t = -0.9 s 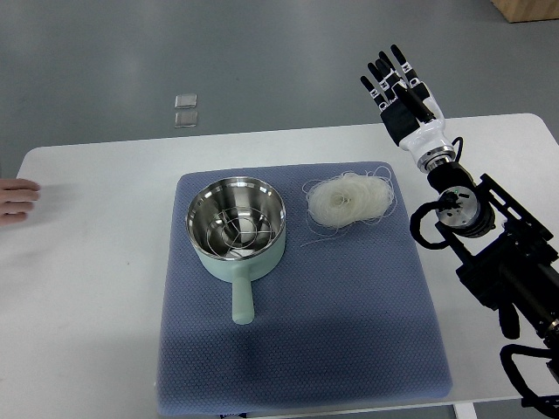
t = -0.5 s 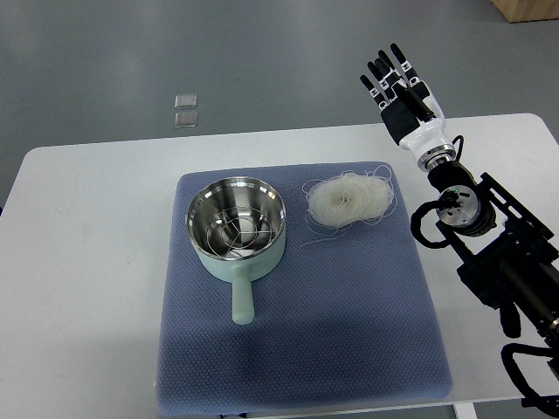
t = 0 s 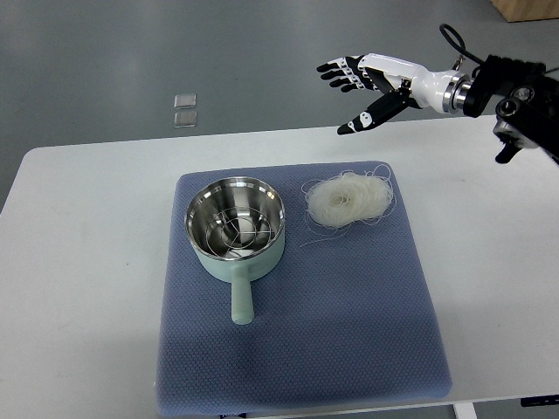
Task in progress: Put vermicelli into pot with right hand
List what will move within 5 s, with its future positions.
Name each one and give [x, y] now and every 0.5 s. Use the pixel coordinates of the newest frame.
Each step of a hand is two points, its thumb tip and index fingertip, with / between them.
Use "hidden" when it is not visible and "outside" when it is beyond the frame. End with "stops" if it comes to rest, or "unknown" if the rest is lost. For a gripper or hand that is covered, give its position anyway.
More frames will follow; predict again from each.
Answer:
white vermicelli bundle: [349, 199] [349, 199] [349, 199] [349, 200] [338, 178] [312, 123] [285, 91] [250, 156] [221, 218] [227, 224] [224, 224]
black and white robot hand: [340, 132]/[318, 69] [401, 158]/[356, 121] [372, 192]/[336, 152] [361, 207]/[334, 168] [344, 195]/[322, 153] [319, 140]/[294, 92] [292, 108]/[265, 56] [259, 170]/[230, 124] [236, 223]/[194, 188] [261, 139]/[231, 76] [383, 95]/[370, 54]

